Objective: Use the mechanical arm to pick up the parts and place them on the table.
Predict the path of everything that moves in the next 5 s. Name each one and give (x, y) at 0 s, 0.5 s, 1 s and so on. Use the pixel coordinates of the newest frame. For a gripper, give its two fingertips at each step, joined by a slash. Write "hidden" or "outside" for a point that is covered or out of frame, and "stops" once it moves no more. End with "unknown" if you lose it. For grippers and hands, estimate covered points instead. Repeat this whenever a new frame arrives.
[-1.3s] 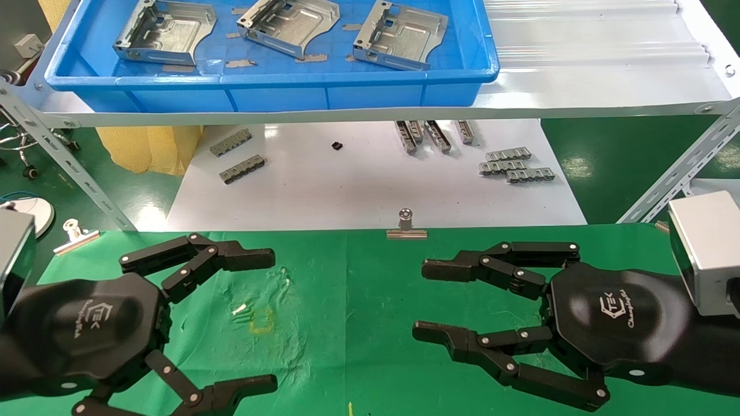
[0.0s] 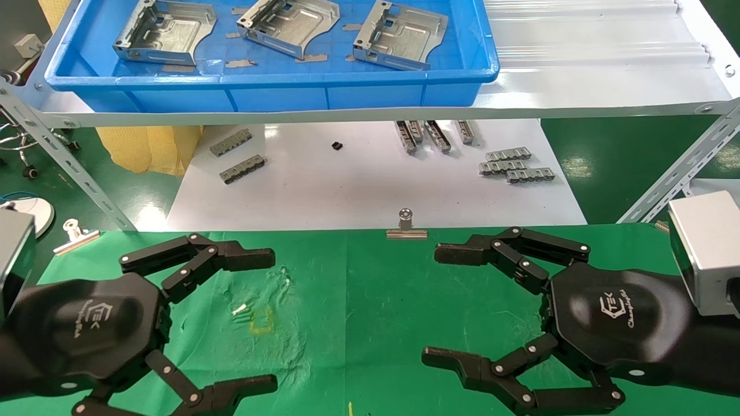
silver stamped metal bracket: (289, 24) (289, 24) (289, 24) (289, 24) (289, 24) (289, 24) (289, 24) (289, 24) (286, 10) (290, 26) (274, 149)
robot's left gripper: (272, 370)/(271, 268) (272, 370)/(271, 268) (281, 347)/(277, 250) (307, 131)/(283, 69) outside (293, 1)/outside (288, 9)/outside (281, 5)/outside outside outside (268, 95)/(265, 85)
robot's right gripper: (469, 343)/(471, 263) (461, 326)/(463, 274) (456, 307)/(457, 289) (455, 300)/(456, 295) (455, 300)/(456, 295) (455, 300)/(456, 295) (456, 306)/(457, 290) (461, 326)/(463, 274) (470, 344)/(472, 262) (475, 350)/(476, 259) (475, 350)/(476, 259)

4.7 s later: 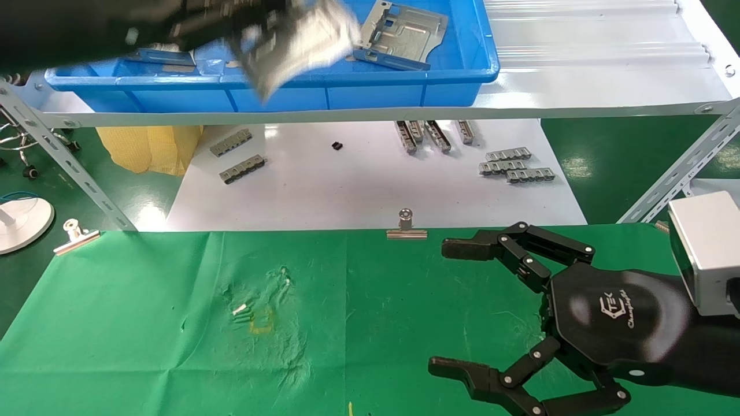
silver stamped metal bracket: (294, 43) (260, 220) (269, 334) (259, 326) (265, 318) stops
robot's left gripper: outside (274, 184)/(273, 174) (278, 288)/(279, 280) (273, 291)/(274, 283) (282, 278)/(281, 261) (273, 260)/(263, 229) (273, 267)/(260, 221) (273, 264)/(258, 212) (272, 273)/(258, 212) (271, 311)/(263, 233) (272, 363)/(270, 264)

